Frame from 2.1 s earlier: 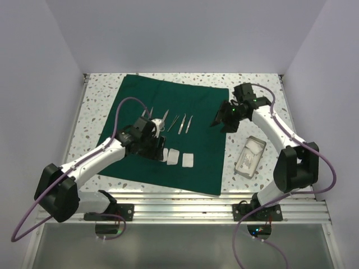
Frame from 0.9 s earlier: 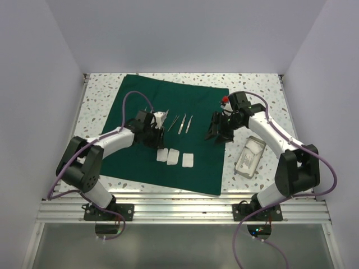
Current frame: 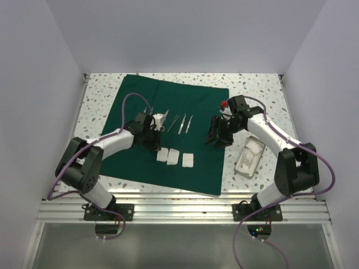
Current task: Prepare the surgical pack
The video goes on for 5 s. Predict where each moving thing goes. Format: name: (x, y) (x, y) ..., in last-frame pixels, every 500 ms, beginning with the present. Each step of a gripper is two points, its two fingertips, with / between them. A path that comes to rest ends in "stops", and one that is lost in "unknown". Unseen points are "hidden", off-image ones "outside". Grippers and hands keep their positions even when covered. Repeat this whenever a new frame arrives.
white gauze pad: (162, 155) (167, 150) (172, 158) stops
robot's left gripper: (161, 149)/(161, 149) (167, 144)/(167, 144) (172, 153)/(172, 153) (174, 152)/(174, 152) (172, 153)/(172, 153) (167, 153)/(173, 154) (164, 148)/(173, 150) (176, 155)/(185, 157) (181, 154)/(187, 154) (183, 154)/(188, 155) (187, 154)/(188, 155)
robot's right gripper: (205, 143)/(213, 147) (205, 144)/(213, 147) (205, 145)/(213, 148) (205, 145)/(213, 148) (205, 145)/(213, 148) (205, 145)/(213, 149) (200, 149)/(209, 153) (196, 153)/(205, 157) (202, 153)/(211, 157) stops

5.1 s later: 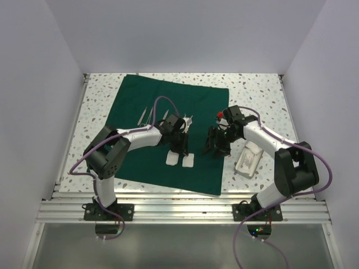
white gauze pad: (188, 160) (188, 160) (185, 158) (179, 158) (174, 157) (174, 155) (176, 155) (175, 158) stops
robot's left gripper: (187, 154)/(188, 155) (186, 154)/(188, 154) (185, 152)/(185, 152) (183, 151)/(183, 151) (176, 149)/(176, 149) (177, 148)/(177, 148) (177, 149)/(177, 149) (176, 150)/(176, 150) (173, 151)/(173, 151) stops

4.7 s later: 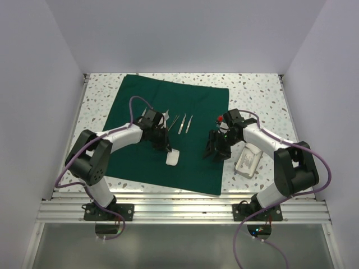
white gauze pad: (173, 157) (173, 157) (173, 157) (173, 157) (173, 157) (173, 157) (173, 157) (173, 158) (172, 157) (175, 155) (181, 153)
white gauze pad: (173, 157) (173, 157) (173, 157) (173, 157) (173, 157) (173, 157) (173, 157) (173, 158) (172, 157) (175, 155) (181, 153)
white gauze pad: (173, 157) (173, 157) (173, 157) (173, 157) (173, 157) (173, 157) (173, 157) (173, 158) (172, 157) (175, 155) (181, 153)
robot's left gripper: (171, 150)/(171, 150) (168, 151)/(174, 150) (173, 151)/(185, 154) (169, 158)/(178, 162) (173, 158)/(181, 162) (174, 160)/(179, 163) (174, 161)/(178, 163) (175, 161)/(177, 162) (173, 161)/(173, 161) (177, 153)/(177, 153) (182, 152)/(182, 152)
robot's right gripper: (203, 157)/(212, 161) (203, 158)/(212, 161) (205, 158)/(214, 162) (214, 158)/(223, 162) (214, 159)/(223, 163) (214, 160)/(223, 164) (214, 160)/(223, 164) (214, 160)/(223, 164) (214, 161)/(223, 165) (212, 160)/(221, 165) (200, 151)/(210, 161)

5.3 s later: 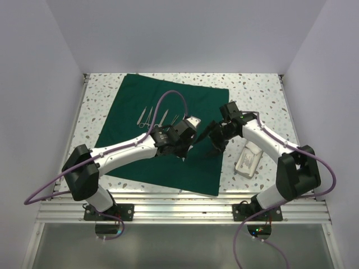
white gauze pad: (185, 152) (190, 152) (191, 152) (190, 155) (224, 144) (245, 153) (244, 161) (245, 163) (247, 163) stops
white gauze pad: (185, 152) (190, 152) (191, 152) (190, 155) (224, 144) (245, 153) (244, 161) (245, 163) (247, 163) stops
white gauze pad: (185, 152) (190, 152) (191, 152) (190, 155) (224, 144) (245, 153) (244, 161) (245, 163) (247, 163) stops
robot's left gripper: (185, 152)/(185, 152) (188, 152)/(188, 152) (190, 152)/(190, 152) (183, 147)/(194, 153) (165, 143)/(176, 148) (159, 143)/(170, 147) (155, 143)/(165, 148) (153, 142)/(163, 146) (153, 144)/(163, 147) (153, 143)/(163, 147) (154, 133)/(165, 134)
robot's right gripper: (194, 144)/(203, 155) (186, 146)/(196, 156) (187, 152)/(191, 156) (189, 156)/(189, 156) (224, 145)/(224, 145) (244, 151)/(244, 151) (242, 157)/(242, 157) (244, 161)/(244, 161) (248, 163)/(251, 165) (255, 158)/(263, 163) (229, 133)/(245, 137)

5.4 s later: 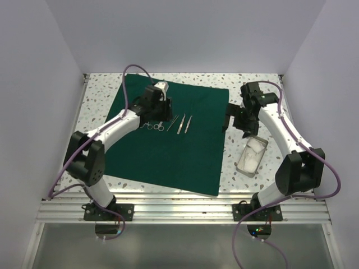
steel tweezers: (173, 123) (173, 123) (173, 123) (173, 123) (177, 124) (190, 127) (199, 130) (224, 140) (252, 162) (256, 163) (258, 163)
robot's left gripper: (163, 116)/(172, 117) (169, 121)/(175, 122) (170, 121)/(173, 122) (171, 124)/(173, 124) (180, 121)/(180, 121) (197, 127)/(197, 127) (200, 128)/(200, 128) (191, 122)/(198, 122) (178, 123)/(188, 125) (177, 120)/(184, 122) (181, 121)/(182, 122)
robot's right gripper: (223, 131)/(242, 136) (223, 132)/(240, 137) (223, 136)/(240, 141) (222, 137)/(239, 142) (214, 130)/(227, 136) (196, 121)/(206, 128) (197, 125)/(203, 130) (214, 135)/(215, 135) (252, 163)/(253, 163) (251, 161)/(256, 162) (249, 143)/(257, 146)

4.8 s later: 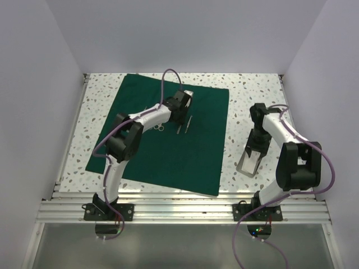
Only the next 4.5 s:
steel tweezers: (181, 124) (182, 123) (182, 122) (182, 122) (182, 122) (183, 122) (189, 119) (195, 126) (215, 134) (248, 151)
robot's left gripper: (179, 121)/(182, 122) (183, 120)/(183, 120) (181, 107)/(187, 109) (182, 122)/(188, 123) (179, 123)/(183, 125) (181, 124)/(181, 124) (188, 120)/(188, 120) (196, 126)/(196, 126) (195, 123)/(206, 126) (184, 122)/(196, 126)
robot's right gripper: (250, 156)/(258, 159) (236, 138)/(246, 143) (209, 123)/(217, 129) (210, 127)/(219, 132) (210, 130)/(219, 135) (210, 130)/(219, 135) (198, 121)/(206, 128) (197, 118)/(203, 124) (207, 127)/(207, 127) (255, 149)/(255, 149)

